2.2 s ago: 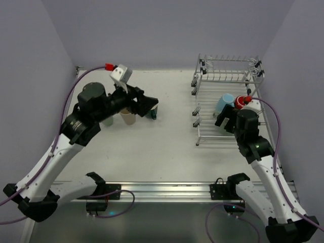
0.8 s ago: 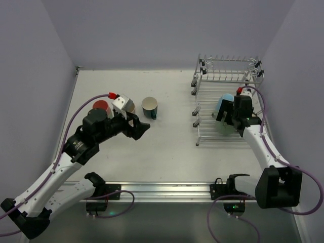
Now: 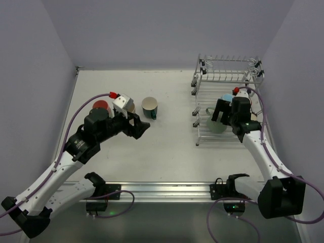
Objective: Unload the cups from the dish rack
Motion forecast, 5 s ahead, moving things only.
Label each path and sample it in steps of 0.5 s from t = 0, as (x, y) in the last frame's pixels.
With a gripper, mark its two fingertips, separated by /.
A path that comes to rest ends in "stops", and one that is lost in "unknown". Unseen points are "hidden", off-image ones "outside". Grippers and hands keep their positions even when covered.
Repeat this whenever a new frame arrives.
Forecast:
pale green mug: (217, 123) (217, 123) (216, 122) (216, 120) (213, 118) (207, 117) (196, 121) (187, 118) (179, 107) (177, 101) (177, 104)
robot's left gripper: (137, 116)/(149, 124) (137, 116)/(150, 124) (140, 117)/(152, 126) (142, 118)/(153, 126) (156, 122)/(164, 130) (172, 123)/(177, 130) (183, 126)/(187, 132) (186, 124)/(188, 125) (184, 116)/(185, 116) (183, 103)/(185, 104) (184, 106)/(186, 107)
robot's right gripper: (214, 114)/(231, 118) (211, 112)/(228, 114) (211, 111)/(228, 112) (212, 111)/(227, 112) (216, 102)/(230, 107) (211, 104)/(221, 107) (197, 108)/(202, 110) (189, 111)/(193, 113) (191, 117)/(197, 119) (197, 129)/(207, 129) (200, 134)/(211, 132)

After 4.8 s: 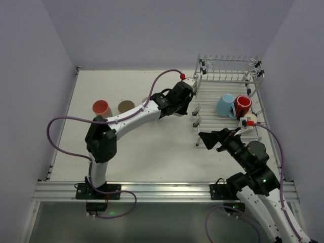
cream cup with brown band: (248, 123) (248, 123) (248, 123) (248, 123) (248, 123) (248, 123) (248, 123) (247, 123) (247, 123) (247, 117) (224, 115)
robot's left gripper: (184, 108)/(186, 108) (182, 106)/(184, 106) (180, 109)/(182, 110) (176, 104)/(186, 108) (176, 91)/(190, 97) (163, 110)/(175, 119) (137, 128)/(148, 141) (138, 134)/(149, 147) (138, 133)/(149, 146) (139, 132)/(150, 144) (157, 130)/(166, 140)
robot's right gripper: (200, 133)/(211, 132) (201, 135)/(213, 133) (202, 135)/(214, 132) (206, 132)/(219, 130) (210, 125)/(224, 127) (223, 117)/(240, 124) (241, 118)/(257, 129) (242, 114)/(257, 125) (244, 115)/(256, 123) (247, 109)/(259, 117) (228, 110)/(238, 116)

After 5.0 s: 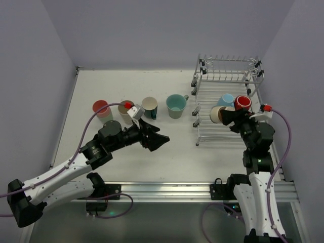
cream cup with brown band: (222, 114) (193, 123) (185, 127) (168, 126) (138, 132) (120, 140) (116, 138) stops
robot's left gripper: (160, 129)/(169, 138) (175, 127)/(182, 131) (179, 126)/(182, 128) (174, 123)/(174, 123) (138, 136)/(138, 136) (126, 141)/(126, 141) (119, 134)/(122, 134) (115, 129)/(126, 128) (118, 104)/(134, 105) (130, 118)/(142, 127) (132, 120)/(144, 131)
robot's right gripper: (222, 110)/(231, 115) (197, 120)/(200, 120) (189, 126)/(190, 125) (183, 131)/(184, 130) (185, 137)/(191, 135) (185, 139)/(191, 136) (185, 140)/(192, 137) (186, 137)/(195, 134) (199, 118)/(214, 118) (222, 100)/(239, 106) (220, 95)/(237, 99)

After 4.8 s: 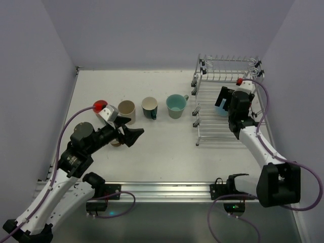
light blue mug: (225, 105) (225, 105) (224, 105) (223, 107) (219, 107) (216, 105) (207, 107) (194, 112) (170, 120) (136, 138) (136, 134)
robot's left gripper: (132, 120)/(143, 130) (133, 120)/(144, 131) (133, 120)/(145, 131) (133, 120)/(145, 130) (145, 118)/(154, 125) (175, 121)/(182, 125) (192, 108)/(198, 111) (200, 108)/(200, 109) (174, 115)/(175, 115) (145, 138)/(146, 138) (140, 134)/(147, 136)
robot's right gripper: (221, 96)/(238, 101) (218, 97)/(234, 100) (217, 95)/(233, 98) (218, 98)/(231, 100) (217, 96)/(229, 101) (217, 94)/(228, 100) (210, 96)/(218, 100) (201, 101)/(206, 104) (198, 108)/(205, 110) (198, 117)/(207, 117) (197, 121)/(208, 121)

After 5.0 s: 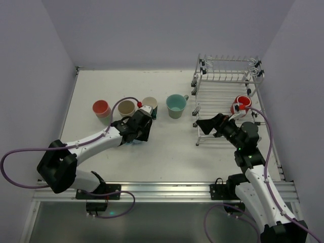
red mug with black handle: (241, 105) (241, 105) (241, 106) (240, 106) (239, 107) (236, 107) (232, 108) (222, 108) (209, 112) (196, 116) (176, 116)
robot's left gripper: (140, 134)/(147, 136) (140, 127)/(154, 131) (134, 110)/(148, 120) (139, 121)/(152, 133) (139, 122)/(152, 135) (140, 123)/(152, 136) (144, 124)/(156, 136) (169, 123)/(176, 129) (189, 116)/(195, 119) (201, 117)/(201, 117) (183, 116)/(184, 116)
robot's right gripper: (197, 121)/(208, 121) (206, 116)/(220, 119) (230, 107)/(246, 115) (235, 101)/(250, 109) (234, 99)/(250, 106) (235, 99)/(249, 106) (229, 103)/(242, 111) (223, 100)/(232, 106) (213, 107)/(217, 109) (202, 112)/(203, 114) (199, 118)/(203, 120)

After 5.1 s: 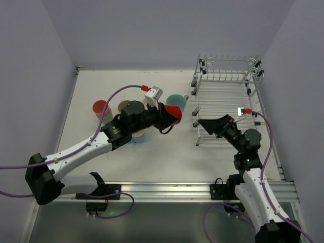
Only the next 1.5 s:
red mug with black handle: (170, 115) (159, 136) (161, 136) (162, 136)
robot's left gripper: (176, 118)/(177, 118) (164, 138)/(166, 138) (167, 136)/(172, 138) (163, 127)/(175, 133)
robot's right gripper: (199, 120)/(204, 122) (200, 122)/(207, 123) (200, 122)/(207, 123) (208, 119)/(217, 118)

